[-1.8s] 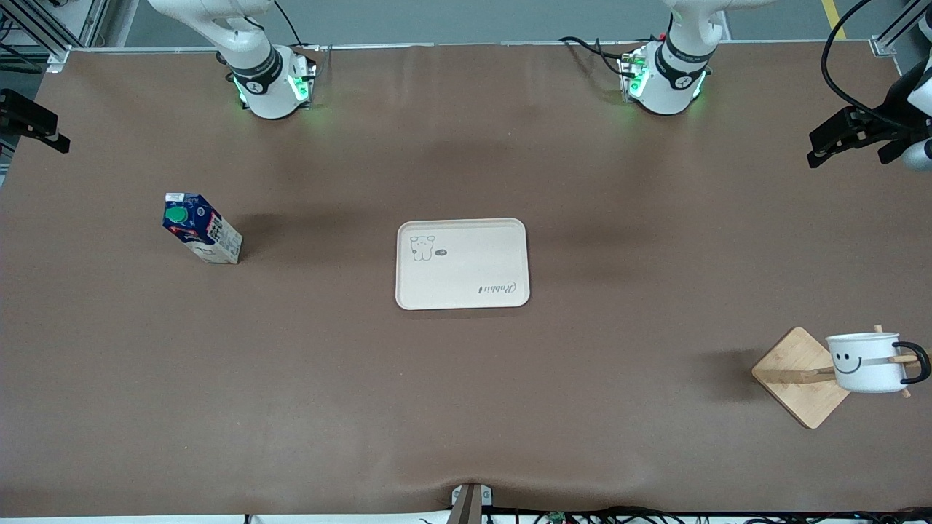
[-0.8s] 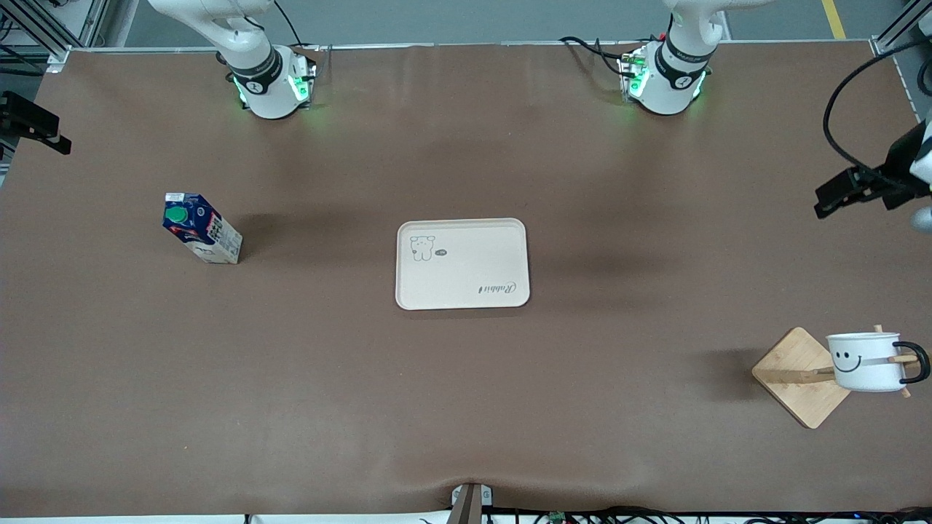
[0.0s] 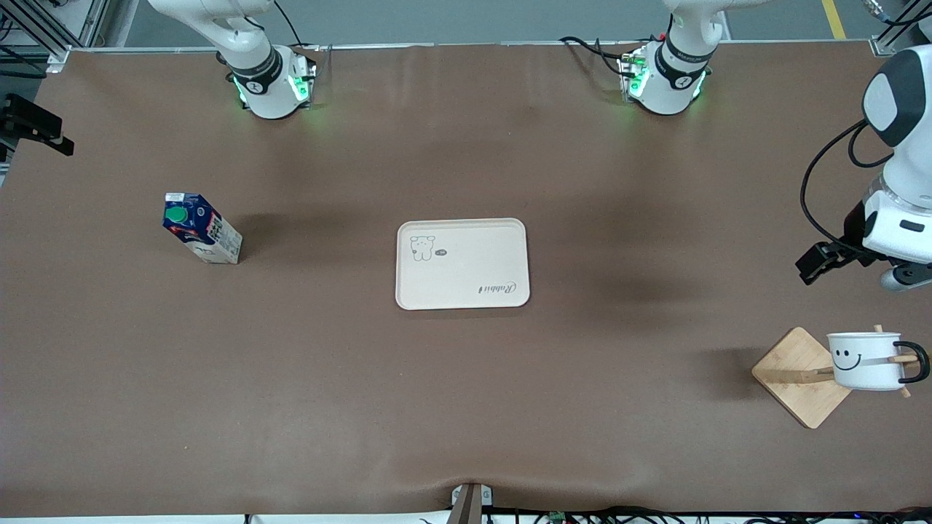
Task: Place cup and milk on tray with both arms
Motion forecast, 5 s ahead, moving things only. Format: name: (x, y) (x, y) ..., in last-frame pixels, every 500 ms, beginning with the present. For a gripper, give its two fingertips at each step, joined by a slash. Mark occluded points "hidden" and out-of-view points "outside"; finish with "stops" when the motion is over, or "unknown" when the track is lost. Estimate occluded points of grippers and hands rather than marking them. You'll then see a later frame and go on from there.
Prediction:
white smiley mug: (872, 361) (872, 362) (872, 364) (872, 364) (872, 364) (872, 364) (874, 366) (874, 369) (870, 372) (862, 366) (851, 359)
robot's left gripper: (807, 281)/(859, 264) (812, 301)/(860, 282) (800, 323)/(841, 305) (812, 338)/(853, 321) (817, 348)/(855, 333) (813, 361)/(844, 349) (827, 365)/(841, 361) (831, 366)/(836, 364) (827, 369)/(833, 368) (818, 365)/(824, 363) (803, 351)/(810, 349)

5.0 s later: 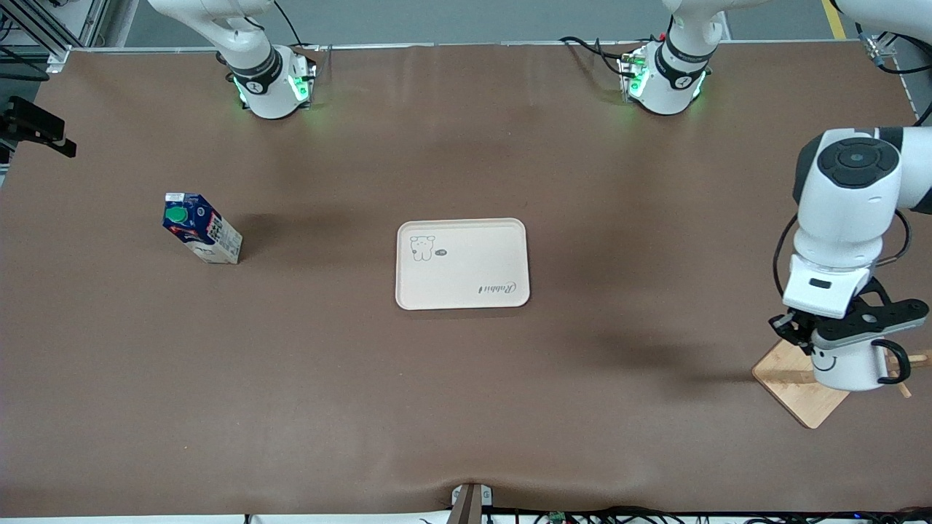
white smiley mug: (853, 360) (759, 330) (664, 300) (573, 268) (510, 255) hidden hidden hidden hidden hidden (502, 231)
robot's left gripper: (805, 352)/(811, 350) (734, 322)/(741, 320) (633, 286)/(638, 285) (531, 252)/(535, 251) (487, 250)/(491, 248) (469, 250)/(472, 247) (476, 232)/(480, 230) (479, 230)/(483, 229) (480, 230)/(483, 228) (467, 232)/(491, 223) (471, 241)/(510, 226)
robot's right gripper: (9, 157)/(72, 151) (10, 159)/(72, 154) (15, 164)/(76, 158) (40, 184)/(97, 179) (56, 194)/(107, 193) (104, 215)/(148, 216) (135, 210)/(176, 212) (150, 209)/(190, 211) (157, 210)/(197, 211) (161, 212)/(201, 213) (168, 214)/(204, 216)

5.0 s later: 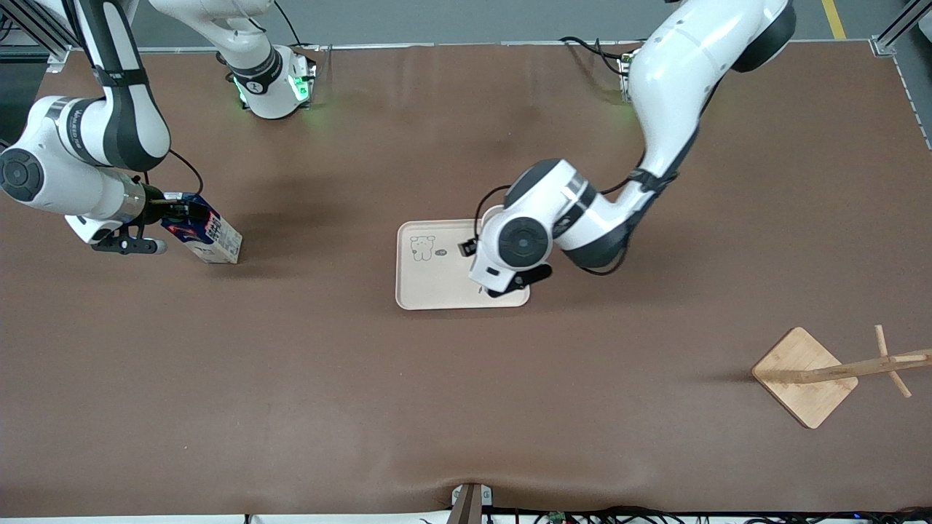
blue and white milk carton: (202, 229) (201, 223) (241, 211) (282, 199) (331, 212) (381, 230) (416, 242) (426, 243) stops
robot's left gripper: (470, 240)/(508, 225) (593, 277)/(640, 260) (711, 275)/(764, 256) (766, 242)/(827, 228) (800, 215)/(867, 205) (802, 196)/(869, 187) (800, 193)/(868, 184) (799, 191)/(867, 183) (790, 190)/(858, 183) stops
robot's right gripper: (168, 214)/(205, 216) (171, 207)/(198, 209) (154, 178)/(186, 176) (245, 179)/(278, 181) (324, 201)/(357, 202) (378, 232)/(409, 231) (398, 232)/(428, 230) (406, 235)/(439, 233) (400, 240)/(443, 237) (360, 231)/(408, 228) (208, 203)/(267, 204)

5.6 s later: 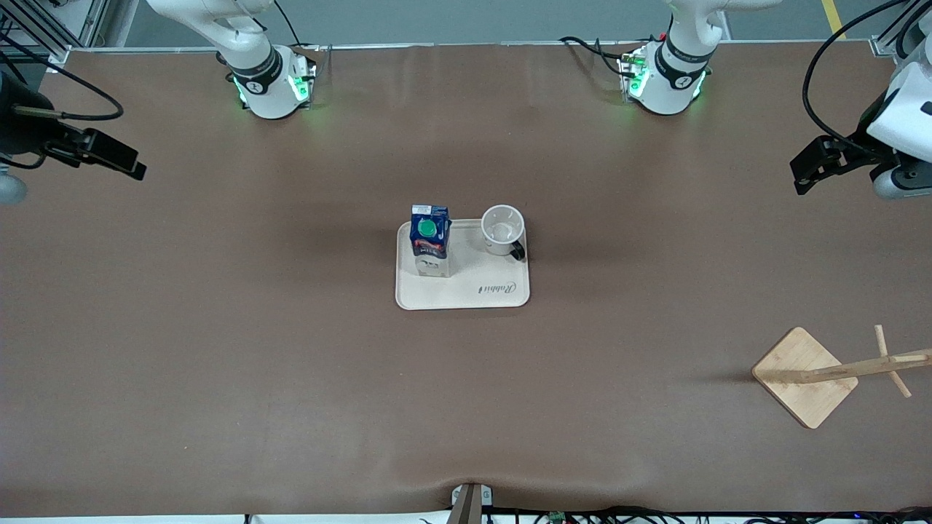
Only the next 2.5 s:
robot's right gripper: (82, 161)/(140, 173) (37, 142)/(97, 143) (25, 140)/(87, 139) stops

